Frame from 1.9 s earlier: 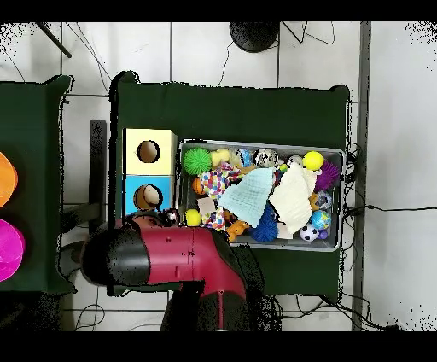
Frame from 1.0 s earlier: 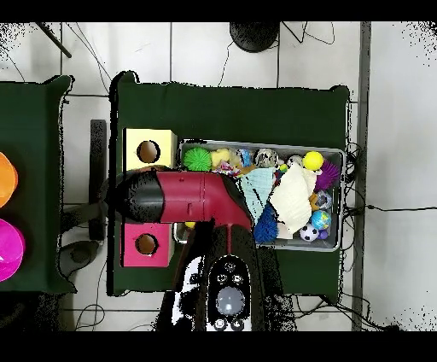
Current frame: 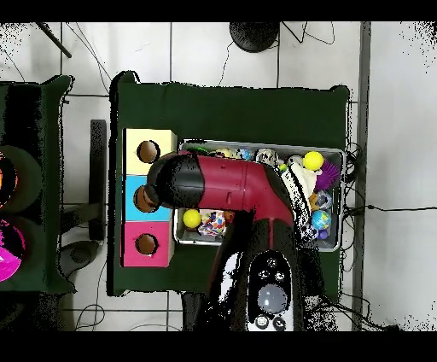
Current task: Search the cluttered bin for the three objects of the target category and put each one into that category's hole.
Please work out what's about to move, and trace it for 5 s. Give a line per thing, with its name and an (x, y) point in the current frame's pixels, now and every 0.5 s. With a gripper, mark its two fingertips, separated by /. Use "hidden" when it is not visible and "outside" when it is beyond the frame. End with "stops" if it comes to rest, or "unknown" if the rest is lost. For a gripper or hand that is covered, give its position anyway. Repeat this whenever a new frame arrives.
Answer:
gripper: (202, 159)/(217, 158) (223, 162)/(238, 161) (222, 167)/(236, 166) (215, 169)/(228, 168) (208, 167)/(221, 165) (202, 170)/(214, 167) (208, 175)/(219, 173) (212, 167)/(223, 165) (215, 156)/(227, 155) (214, 150)/(226, 149) (207, 150)/(218, 148)

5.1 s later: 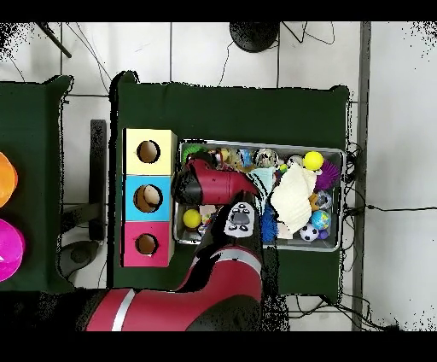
blue and white ball: (243, 158) (244, 158) (244, 158) (257, 158) stops
grey patterned ball: (266, 158) (266, 158) (266, 158) (279, 158) stops
gripper: (207, 150)/(218, 148) (209, 151)/(220, 148) (216, 153)/(227, 149) (235, 160)/(246, 157) (233, 162)/(244, 160) (227, 162)/(239, 162) (213, 167)/(225, 167) (201, 170)/(213, 170) (189, 163)/(202, 165) (191, 163)/(202, 169) (184, 179)/(192, 190)

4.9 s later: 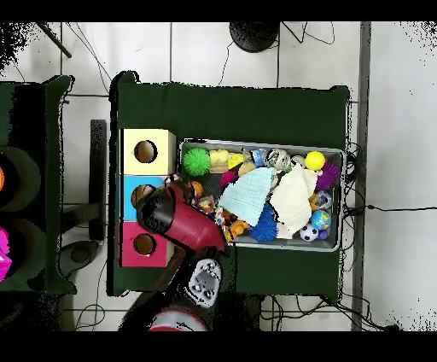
polka-dot cloth: (203, 205) (196, 204) (197, 198) stops
gripper: (187, 177)/(194, 186) (163, 195)/(168, 207) (164, 197)/(165, 211) (162, 195)/(161, 209) (172, 184)/(172, 198) (203, 183)/(201, 197) (238, 199)/(234, 213) (234, 206)/(231, 220) (213, 209)/(211, 222) (213, 206)/(212, 219) (223, 204)/(221, 216)

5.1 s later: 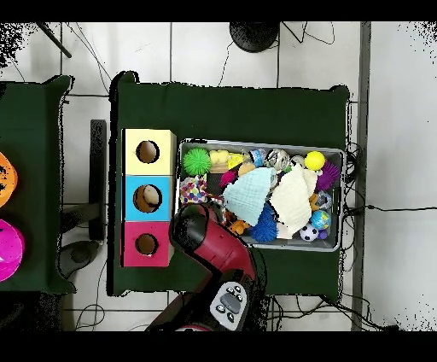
gripper: (224, 203)/(222, 215) (218, 196)/(217, 208) (209, 185)/(208, 197) (203, 169)/(203, 181) (204, 160)/(204, 172) (210, 159)/(210, 171) (217, 159)/(216, 171) (225, 162)/(224, 173) (224, 157)/(223, 169) (221, 157)/(220, 169) (217, 157)/(217, 169)

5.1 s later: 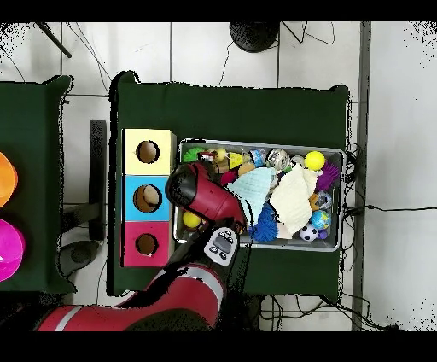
yellow plush duck: (217, 155) (217, 155) (217, 154) (217, 154) (217, 154) (218, 154) (218, 154) (218, 154) (215, 154) (209, 152) (207, 147)
gripper: (216, 157)/(216, 168) (218, 154)/(218, 166) (218, 154)/(218, 165) (218, 154)/(218, 165) (218, 154)/(218, 165) (220, 154)/(220, 155) (220, 155)/(220, 155) (220, 155)/(220, 155) (215, 155)/(215, 155) (207, 153)/(207, 153) (206, 146)/(206, 146)

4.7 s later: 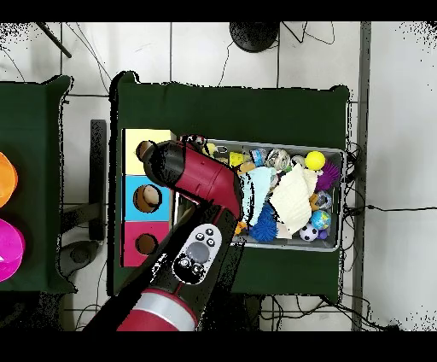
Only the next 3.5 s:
yellow plush duck: (207, 150) (208, 144) (213, 148) (213, 164) (207, 191) (195, 231) (187, 271) (177, 311)
gripper: (205, 151)/(205, 151) (207, 144)/(207, 145) (214, 149)/(215, 149) (214, 160)/(215, 160) (208, 195)/(208, 195) (197, 235)/(197, 235) (190, 278)/(190, 278) (180, 314)/(180, 314)

